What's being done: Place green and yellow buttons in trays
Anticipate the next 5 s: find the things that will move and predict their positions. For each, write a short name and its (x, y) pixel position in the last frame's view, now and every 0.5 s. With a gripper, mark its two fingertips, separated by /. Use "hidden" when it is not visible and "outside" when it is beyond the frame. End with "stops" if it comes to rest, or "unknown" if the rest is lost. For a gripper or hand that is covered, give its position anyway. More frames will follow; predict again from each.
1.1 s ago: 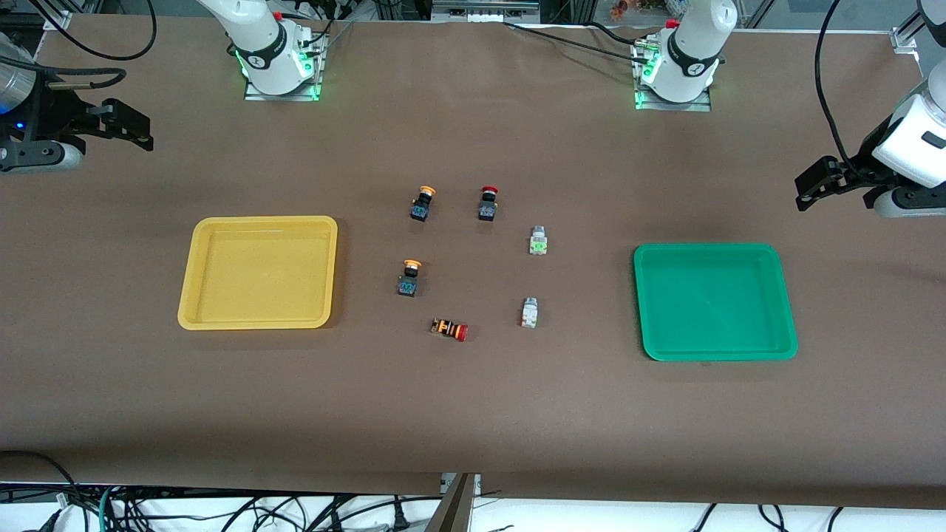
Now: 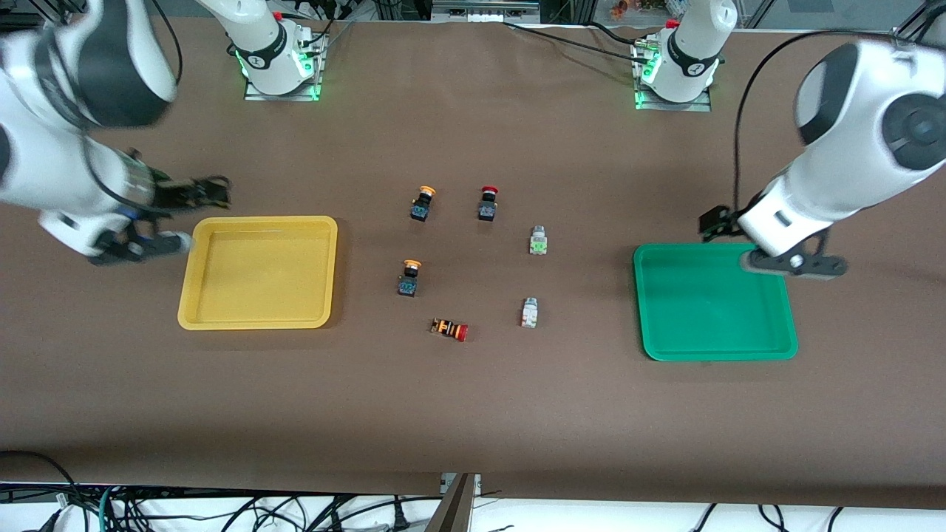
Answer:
yellow-capped push button: (423, 204) (423, 204) (423, 204) (423, 204) (423, 204) (420, 205) (387, 216) (278, 243) (242, 253) stops
white button with orange detail: (529, 312) (529, 312) (529, 312) hidden hidden hidden hidden hidden (686, 294) stops
robot's left gripper: (707, 237)/(760, 241) (608, 297)/(654, 305) (533, 313)/(572, 318) (513, 306)/(551, 313) (518, 313)/(544, 318) (542, 324)/(556, 326) (659, 298)/(674, 302) (679, 292)/(697, 297) (615, 280)/(658, 287) (534, 249)/(574, 253) (518, 245)/(554, 250)
robot's right gripper: (171, 212)/(222, 204) (316, 263)/(359, 264) (384, 239)/(422, 245) (397, 218)/(433, 225) (396, 204)/(432, 211) (408, 208)/(424, 211) (377, 225)/(394, 228) (256, 257)/(274, 256) (227, 260)/(244, 259) (245, 273)/(286, 268) (341, 267)/(381, 270)

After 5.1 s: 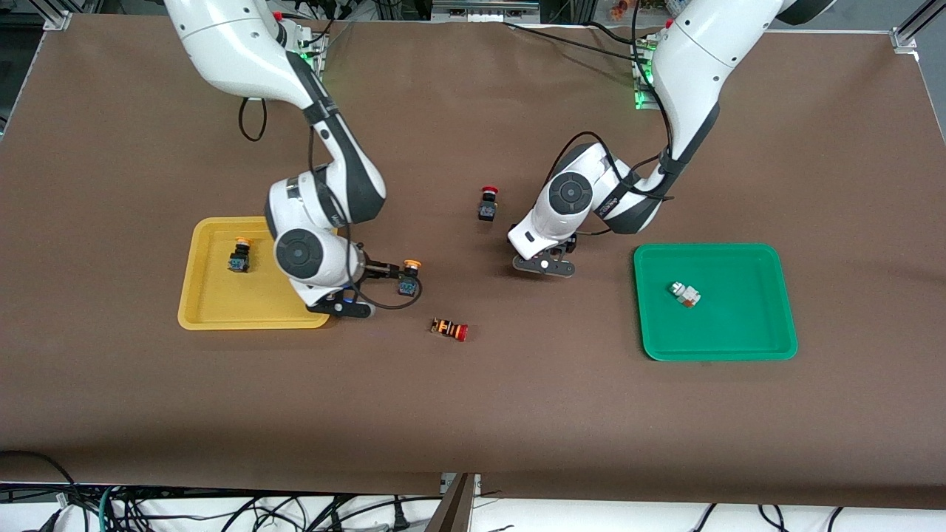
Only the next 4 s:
yellow-capped push button: (409, 278) (409, 278) (409, 278) (372, 275) (302, 270) (282, 268) stops
robot's left gripper: (518, 245)/(553, 250) (533, 245)/(549, 247) (607, 262)/(626, 265) (715, 294)/(734, 301) (723, 307)/(748, 319) (744, 301)/(793, 318) (782, 280)/(840, 292) (829, 213)/(895, 216) (819, 199)/(882, 202)
robot's right gripper: (349, 269)/(388, 273) (386, 270)/(423, 278) (395, 277)/(421, 283) (371, 282)/(389, 284) (275, 275)/(293, 274) (269, 271)/(298, 269) (262, 274)/(302, 269) (200, 247)/(245, 240) (113, 168)/(172, 161)

